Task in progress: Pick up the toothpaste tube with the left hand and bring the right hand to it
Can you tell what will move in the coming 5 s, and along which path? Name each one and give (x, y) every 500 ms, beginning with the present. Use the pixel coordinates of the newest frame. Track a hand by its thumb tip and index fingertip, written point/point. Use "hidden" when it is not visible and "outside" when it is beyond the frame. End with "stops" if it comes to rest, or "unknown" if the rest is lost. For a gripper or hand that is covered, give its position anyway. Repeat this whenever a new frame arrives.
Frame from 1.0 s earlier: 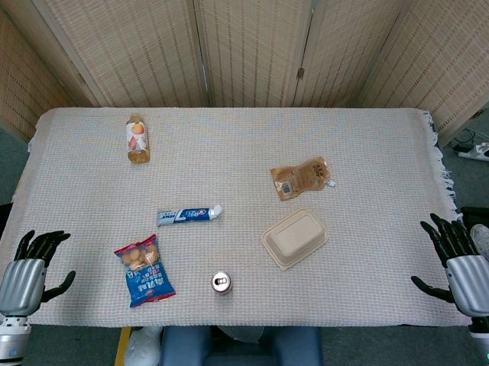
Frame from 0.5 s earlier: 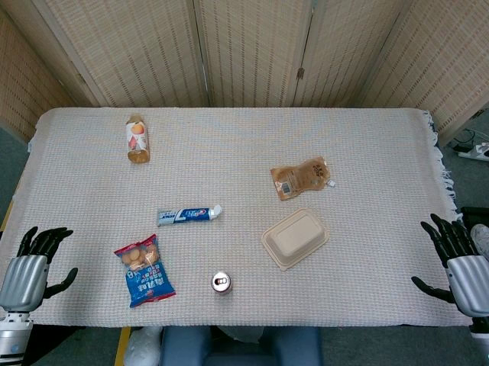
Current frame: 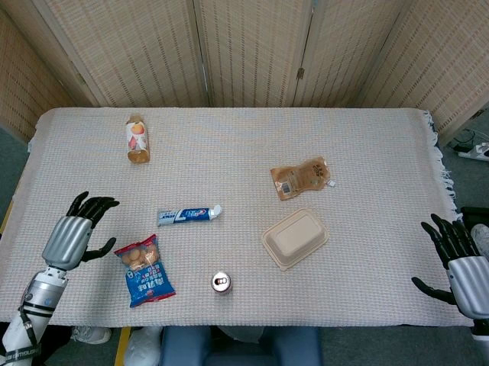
blue toothpaste tube: (189, 216) (189, 216) (189, 216) (189, 216) (188, 213) (189, 213) (189, 213) (192, 211) (193, 206) (219, 233) (223, 243)
left robot hand: (114, 239)/(118, 203) (158, 221)/(166, 189) (173, 223)/(180, 196) (178, 226)/(184, 203) (175, 220)/(179, 200) (179, 219)/(183, 202) (178, 219)/(181, 204) (182, 218)/(183, 206) (181, 215)/(183, 204) (205, 240)/(209, 227) (209, 249)/(214, 236)
right robot hand: (413, 279)/(423, 223) (415, 278)/(424, 223) (415, 277)/(425, 222) (415, 277)/(424, 221) (413, 276)/(421, 221) (416, 277)/(425, 222) (416, 278)/(425, 222) (410, 278)/(417, 222) (382, 275)/(379, 219) (316, 273)/(295, 229) (290, 278)/(267, 237)

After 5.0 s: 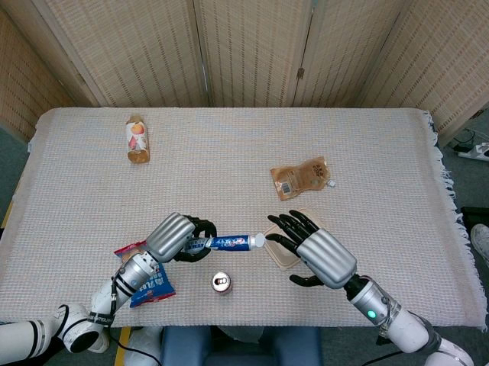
blue toothpaste tube: (223, 243) (225, 245) (224, 244) (224, 243) (227, 244) (232, 242) (232, 241) (232, 244) (225, 236) (204, 227) (183, 217)
left robot hand: (209, 249)/(214, 236) (211, 251)/(216, 238) (210, 251)/(214, 237) (211, 250)/(215, 237) (213, 251)/(218, 238) (218, 249)/(222, 236) (219, 249)/(223, 236) (219, 250)/(224, 237) (213, 244)/(217, 230) (193, 234)/(197, 221) (171, 223)/(173, 202)
right robot hand: (290, 278)/(267, 237) (284, 278)/(260, 239) (288, 277)/(265, 238) (283, 278)/(265, 235) (272, 278)/(261, 214) (259, 266)/(246, 202) (248, 260)/(237, 199) (245, 258)/(236, 196) (271, 253)/(261, 187) (299, 248)/(293, 177) (313, 251)/(311, 179)

